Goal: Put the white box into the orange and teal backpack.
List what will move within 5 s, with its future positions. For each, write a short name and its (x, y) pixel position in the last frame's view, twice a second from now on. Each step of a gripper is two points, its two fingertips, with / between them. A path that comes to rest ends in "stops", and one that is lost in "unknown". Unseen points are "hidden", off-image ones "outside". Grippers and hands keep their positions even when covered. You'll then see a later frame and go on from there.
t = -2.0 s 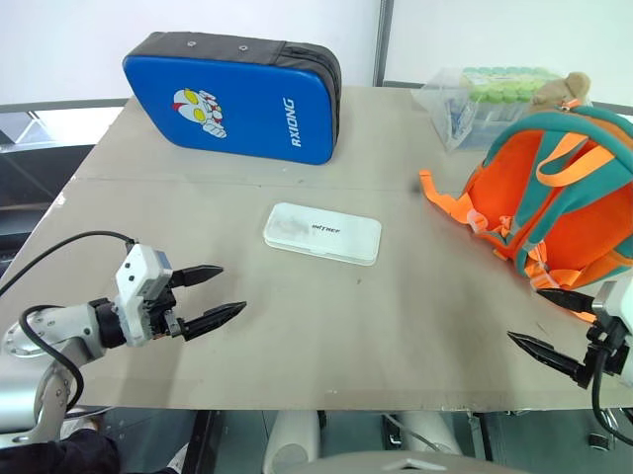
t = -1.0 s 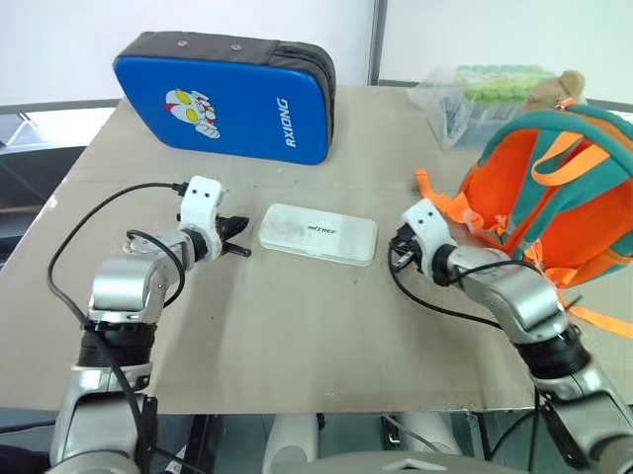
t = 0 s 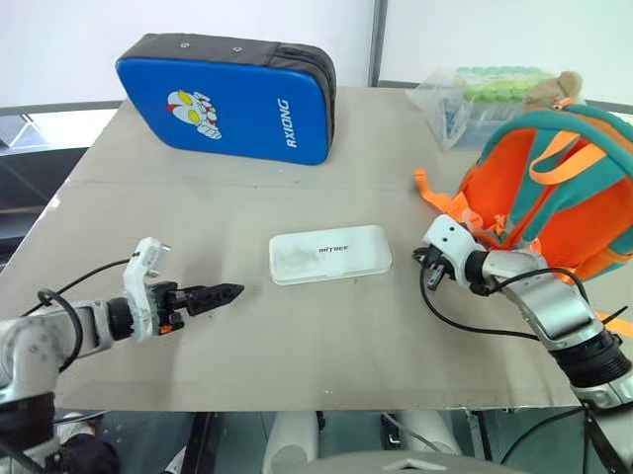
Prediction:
white plastic box: (329, 255) (324, 256) (309, 249) (335, 200) (354, 178) (336, 167) (280, 161) (201, 180) (251, 192) (302, 206) (375, 209)
orange and teal backpack: (560, 196) (560, 196) (560, 196) (560, 196) (560, 196) (540, 187) (488, 188) (423, 208) (419, 212) stops
beige plush keychain: (557, 98) (557, 98) (557, 98) (557, 98) (557, 98) (546, 87) (481, 88) (370, 122) (334, 151) (319, 165) (332, 144)
left gripper: (244, 287)/(238, 291) (275, 256)/(262, 268) (297, 253)/(288, 261) (324, 208)/(315, 216) (342, 188)/(335, 195) (328, 177)/(320, 184) (274, 172)/(268, 179) (191, 194)/(185, 201) (232, 211)/(226, 208) (280, 223)/(274, 212) (362, 220)/(356, 206)
right gripper: (412, 256)/(414, 252) (383, 248)/(386, 244) (387, 253)/(396, 247) (496, 243)/(537, 229) (515, 200)/(567, 184) (488, 154)/(497, 153) (431, 143)/(438, 147) (402, 218)/(410, 215) (407, 228)/(413, 223) (413, 229)/(419, 225) (403, 232)/(410, 228)

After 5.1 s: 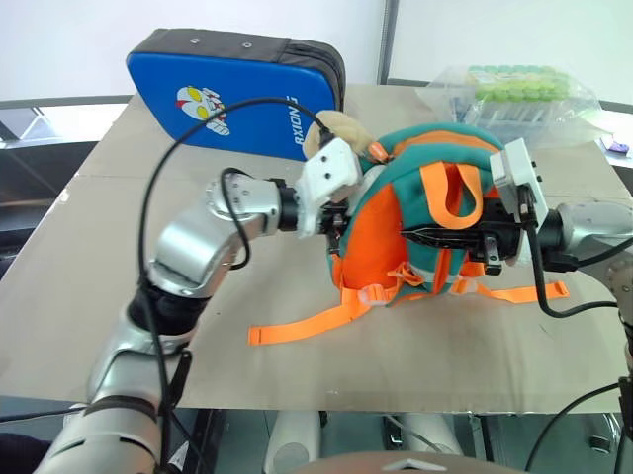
orange and teal backpack: (418, 212) (410, 204) (413, 208) (423, 212) (418, 216) (420, 222) (420, 222) (418, 222) (416, 218) (410, 193) (418, 186)
beige plush keychain: (336, 138) (339, 139) (349, 138) (369, 149) (361, 145) (367, 145) (366, 147) (371, 149) (366, 154) (305, 154) (294, 204)
left gripper: (380, 219)/(375, 204) (324, 213)/(308, 171) (358, 165)/(347, 114) (381, 150)/(380, 144) (323, 163)/(321, 140) (344, 163)/(343, 138) (341, 155)/(337, 142) (357, 145)/(347, 153) (355, 150)/(347, 157) (285, 142)/(280, 148) (275, 209)/(271, 214)
right gripper: (401, 233)/(408, 228) (402, 210)/(409, 207) (397, 220)/(404, 216) (398, 239)/(405, 235) (404, 240)/(410, 236) (405, 249)/(411, 245) (405, 249)/(411, 245) (405, 249)/(411, 245) (407, 237)/(414, 233) (420, 180)/(426, 176) (438, 152)/(444, 148)

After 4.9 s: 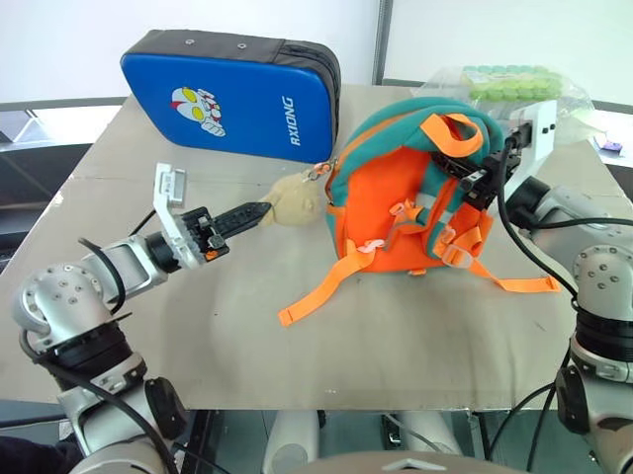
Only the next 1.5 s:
orange and teal backpack: (414, 188) (430, 180) (441, 182) (442, 189)
beige plush keychain: (292, 200) (305, 214) (321, 217) (327, 224)
left gripper: (272, 204)/(268, 209) (289, 222)/(286, 226) (307, 220)/(298, 220) (308, 232)/(280, 217)
right gripper: (431, 157)/(437, 153) (460, 138)/(466, 135) (471, 168)/(483, 158) (470, 237)/(506, 200)

